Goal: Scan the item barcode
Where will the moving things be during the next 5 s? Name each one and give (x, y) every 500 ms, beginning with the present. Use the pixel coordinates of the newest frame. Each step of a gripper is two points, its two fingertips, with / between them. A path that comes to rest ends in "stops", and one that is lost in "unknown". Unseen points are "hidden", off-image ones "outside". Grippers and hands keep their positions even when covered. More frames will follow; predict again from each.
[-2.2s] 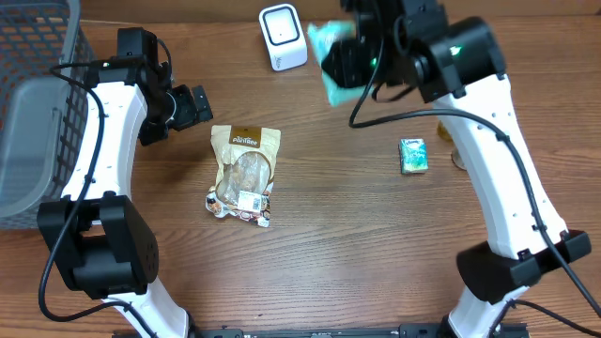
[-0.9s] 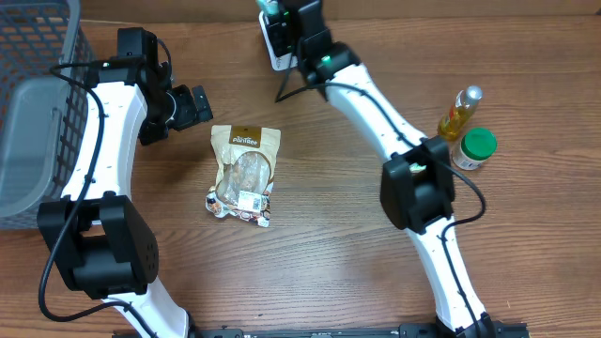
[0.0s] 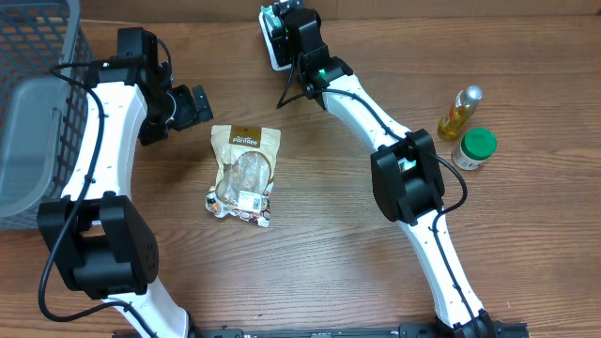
teal wipes packet: (275, 19) (277, 23) (280, 31) (283, 39) (283, 36) (282, 33) (288, 47) (298, 73) (304, 89) (304, 91) (311, 97)
robot's right gripper: (280, 30)/(295, 25) (277, 29)/(291, 24) (279, 31)/(296, 25) (279, 36)/(298, 30) (282, 30)/(291, 27) (281, 23)/(291, 20) (283, 35)/(295, 31) (336, 18)/(359, 13) (298, 81)/(339, 75) (295, 83)/(333, 78) (306, 89)/(319, 87)

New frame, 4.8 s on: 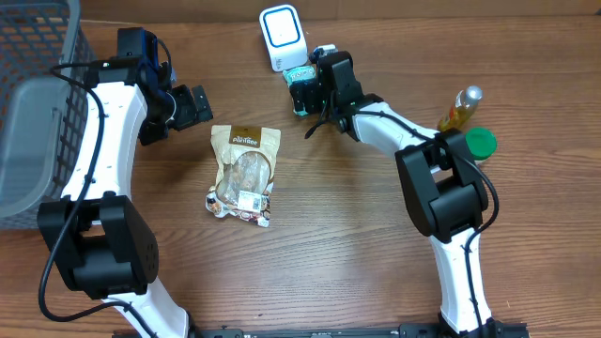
teal wipes packet: (303, 90) (320, 105) (343, 126) (368, 147) (393, 165) (401, 166) (359, 160) (358, 155) (359, 155) (369, 166) (383, 184)
small teal tissue pack: hidden (413, 156) (414, 156) (414, 157) (421, 157) (445, 157) (447, 156) (447, 156) hidden hidden hidden
robot's right gripper: (295, 88)/(328, 83) (318, 102)/(327, 102) (382, 160)/(398, 160) (350, 152)/(369, 150) (367, 162)/(389, 162) (352, 161)/(378, 163) (316, 173)/(349, 175) (366, 184)/(400, 188) (325, 152)/(325, 152) (360, 141)/(360, 141) (408, 166)/(408, 166)

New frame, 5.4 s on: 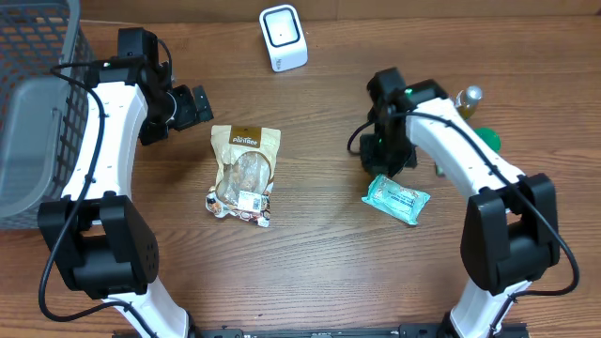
teal wipes packet: (395, 199) (407, 198) (429, 187) stops
robot's left gripper: (169, 135)/(210, 116) (169, 135)/(210, 116) (169, 135)/(210, 116) (169, 135)/(210, 116) (169, 133)/(210, 114) (221, 138)/(222, 137) (245, 152)/(254, 150) (254, 157)/(254, 157) (249, 168)/(250, 168) (243, 172)/(244, 172) (237, 154)/(237, 154)
robot's right gripper: (373, 173)/(376, 173) (386, 207)/(392, 207) (391, 188)/(405, 189) (304, 183)/(328, 184) (286, 182)/(323, 178) stops

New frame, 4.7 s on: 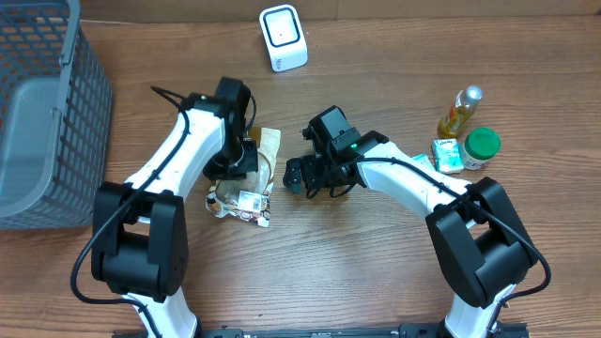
beige and brown snack pouch: (243, 175) (243, 175) (242, 176) (240, 181) (240, 181) (242, 183) (243, 187) (243, 187) (245, 188) (256, 192) (269, 196)
robot's left gripper: (240, 178)/(240, 178) (235, 162)/(235, 162) (235, 189)/(235, 189) (236, 174)/(236, 174) (229, 158)/(231, 158) (235, 178)/(235, 178) (226, 162)/(228, 162) (218, 170)/(220, 170) (226, 173)/(230, 173) (240, 176)/(245, 176) (264, 180)/(268, 180)
robot's right gripper: (287, 182)/(325, 178) (288, 183)/(325, 178) (288, 183)/(325, 178) (288, 183)/(325, 178) (288, 183)/(325, 179) (288, 183)/(325, 179) (288, 184)/(326, 179) (288, 184)/(326, 179) (288, 183)/(326, 179) (293, 184)/(331, 181) (316, 172)/(354, 177)

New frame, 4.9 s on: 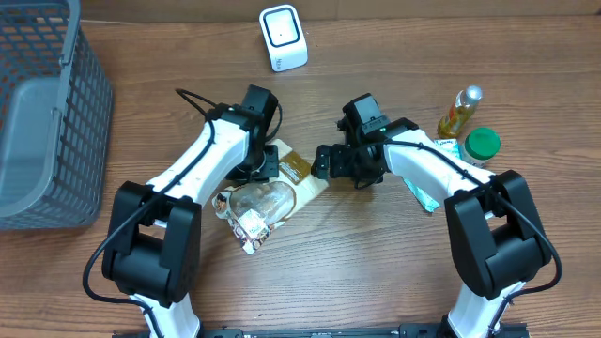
robot's left gripper: (257, 179)/(262, 178) (280, 189)/(281, 189) (241, 184)/(241, 184) (233, 203)/(234, 203) (233, 206)/(234, 206) (233, 207)/(233, 207) (233, 204)/(235, 204) stops
robot's right gripper: (315, 172)/(353, 177) (316, 172)/(354, 177) (317, 170)/(354, 176) (317, 170)/(354, 175) (317, 170)/(354, 175) (317, 170)/(354, 175) (299, 179)/(331, 177) (297, 181)/(326, 177) (294, 186)/(322, 182) (276, 203)/(298, 199) (275, 203)/(287, 200)

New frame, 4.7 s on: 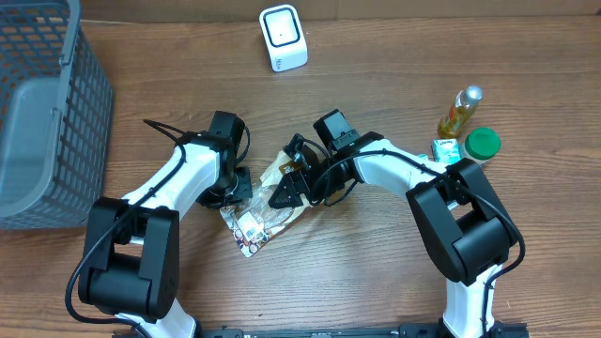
beige and brown snack pouch: (270, 200) (270, 200) (270, 201) (272, 200) (286, 195) (292, 193) (294, 188) (302, 165) (311, 143) (300, 85) (283, 19)
robot's left gripper: (232, 202)/(235, 201) (232, 201)/(236, 200) (233, 201)/(236, 200) (229, 201)/(233, 200) (202, 142)/(210, 140) (142, 150)/(186, 133) stops
robot's right gripper: (273, 205)/(291, 200) (276, 203)/(286, 201) (279, 202)/(285, 200) (282, 201)/(286, 200) (299, 193)/(302, 193) (308, 198)/(310, 198) (307, 200)/(308, 199) (306, 200)/(306, 200) (325, 167)/(327, 166) (329, 44)/(331, 43) (294, 21)/(295, 20)

